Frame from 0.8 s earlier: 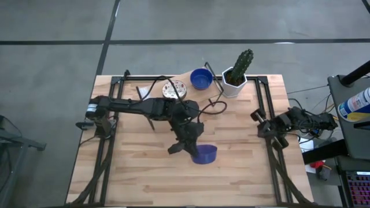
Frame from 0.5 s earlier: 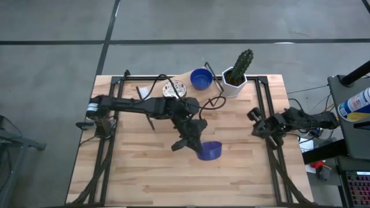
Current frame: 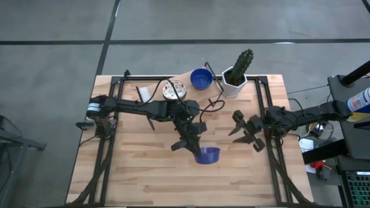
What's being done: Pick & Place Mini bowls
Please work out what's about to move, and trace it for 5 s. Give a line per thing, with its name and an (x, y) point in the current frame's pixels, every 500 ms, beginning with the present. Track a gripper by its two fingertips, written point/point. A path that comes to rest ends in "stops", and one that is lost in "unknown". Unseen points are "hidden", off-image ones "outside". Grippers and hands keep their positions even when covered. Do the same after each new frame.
blue mini bowl: (207, 155) (204, 159) (206, 152) (207, 146) (207, 126) (205, 98) (203, 70) (201, 73) (203, 74) hidden (203, 75)
robot's left gripper: (200, 155)/(200, 155) (197, 158)/(197, 158) (197, 158)/(197, 158) (205, 144)/(204, 146) (205, 135)/(204, 139) (189, 133)/(188, 138) (167, 127)/(166, 131) (163, 126)/(162, 131) (163, 126)/(162, 130) (163, 126)/(162, 131) (160, 125)/(159, 130)
robot's right gripper: (233, 141)/(229, 135) (221, 154)/(214, 147) (215, 163)/(212, 161) (215, 162)/(215, 162) (209, 127)/(209, 127) (210, 94)/(210, 94) (204, 83)/(204, 83) (203, 83)/(203, 83) (205, 83)/(205, 82) (205, 85)/(205, 80) (203, 90)/(203, 87)

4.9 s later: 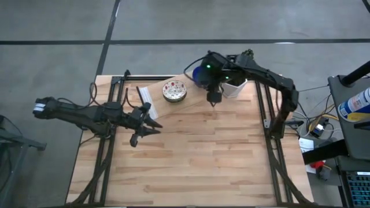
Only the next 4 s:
robot's left gripper: (162, 126)/(160, 130) (152, 124)/(151, 128) (148, 124)/(147, 128) (144, 122)/(143, 126) (141, 122)/(140, 126) (146, 126)/(145, 130) (147, 129)/(146, 133) stops
robot's right gripper: (204, 87)/(204, 83) (204, 103)/(204, 103) (212, 123)/(212, 123) (224, 127)/(224, 127) (234, 127)/(234, 127) stops

